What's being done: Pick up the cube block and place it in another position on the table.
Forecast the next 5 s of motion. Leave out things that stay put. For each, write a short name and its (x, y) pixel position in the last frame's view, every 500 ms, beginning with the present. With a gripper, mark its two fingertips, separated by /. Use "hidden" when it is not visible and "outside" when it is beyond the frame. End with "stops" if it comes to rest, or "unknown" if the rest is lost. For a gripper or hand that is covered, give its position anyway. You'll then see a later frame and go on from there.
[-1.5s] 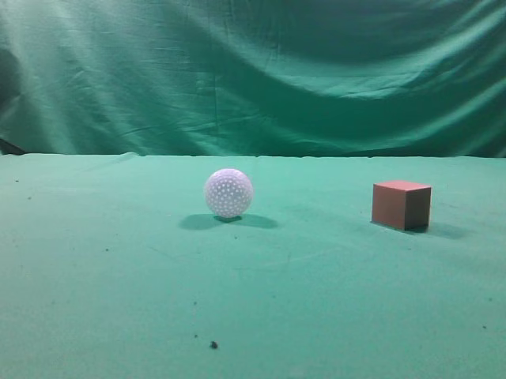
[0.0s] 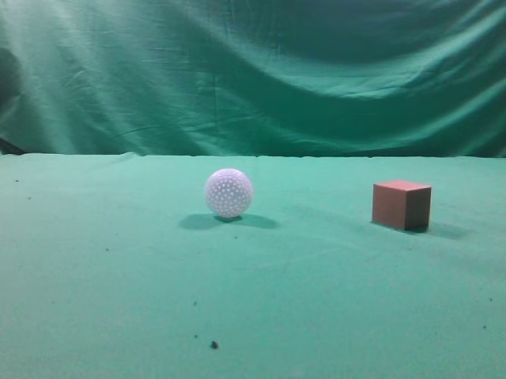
reddish-brown cube: (402, 205) (402, 205) (399, 196) (396, 186) (395, 178) (395, 176) stops
black robot gripper: outside outside outside outside (387, 186)/(425, 183) (379, 171)/(423, 168) (372, 155)/(421, 152) outside outside outside outside

